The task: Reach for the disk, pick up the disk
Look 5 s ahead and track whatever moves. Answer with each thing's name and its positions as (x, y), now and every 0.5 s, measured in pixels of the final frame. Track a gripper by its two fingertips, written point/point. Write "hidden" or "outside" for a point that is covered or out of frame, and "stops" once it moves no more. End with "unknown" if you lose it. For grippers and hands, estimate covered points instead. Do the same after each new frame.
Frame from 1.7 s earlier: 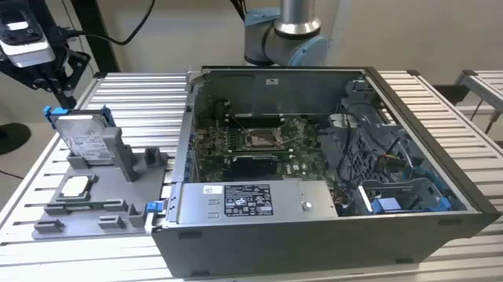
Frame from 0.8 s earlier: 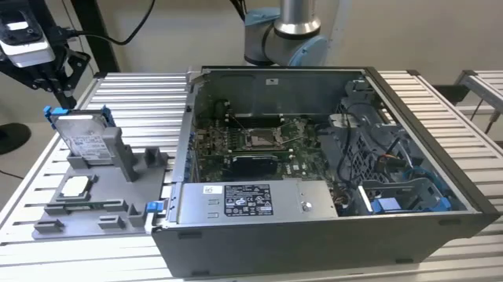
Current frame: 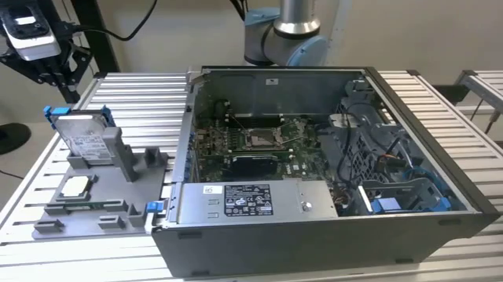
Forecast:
gripper: (75, 100)/(75, 100) (76, 96)/(76, 96) (67, 95)/(67, 95) (56, 95)/(56, 95) (56, 96)/(56, 96) (56, 96)/(56, 96) (55, 96)/(55, 96) stops

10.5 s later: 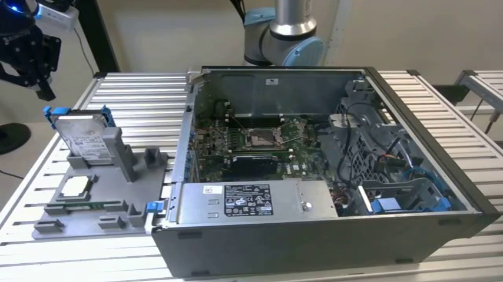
gripper: (48, 98)/(48, 98) (48, 98)/(48, 98) (48, 98)/(48, 98) (61, 79)/(26, 107) (61, 79)/(26, 107) (61, 80)/(27, 108) (64, 84)/(31, 112) (66, 88)/(36, 116) (68, 91)/(41, 120) (70, 94)/(45, 123) (72, 97)/(49, 126)

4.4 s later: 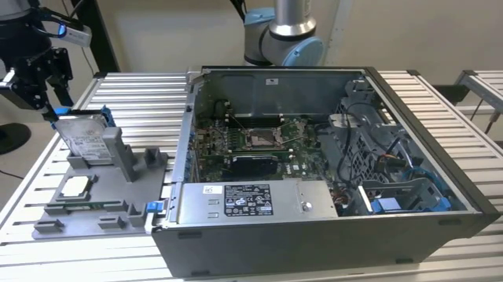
gripper: (70, 94)/(44, 122) (72, 97)/(49, 125) (74, 99)/(53, 128) (76, 102)/(57, 131) (77, 106)/(59, 135) (78, 109)/(60, 138) (79, 113)/(62, 141) (81, 116)/(64, 145) stops

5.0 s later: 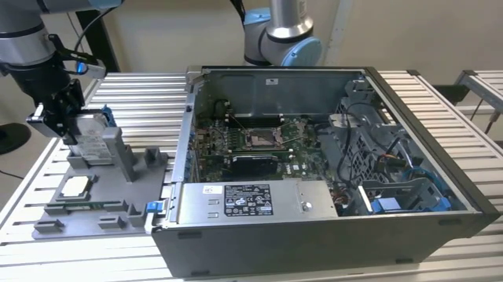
gripper: (82, 118)/(65, 146) (80, 114)/(63, 143) (81, 116)/(64, 145) (82, 117)/(65, 146) (82, 118)/(66, 147) (82, 118)/(66, 147) (82, 118)/(66, 147) (77, 136)/(77, 136) stops

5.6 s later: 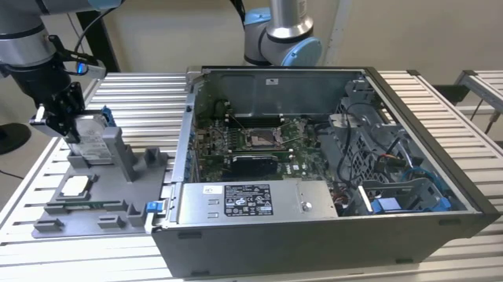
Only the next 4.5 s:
hard disk in blue caddy: (88, 136) (88, 136) (88, 136) (88, 135) (87, 133) (85, 130) (84, 127) (82, 124) (81, 121) (79, 118)
gripper: (77, 136)/(77, 136) (77, 137)/(77, 137) (77, 137)/(77, 137) (77, 135)/(77, 135) (75, 133)/(75, 133) (74, 131)/(74, 131) (72, 128)/(72, 128) (70, 124)/(70, 124) (68, 121)/(68, 121) (66, 118)/(66, 118)

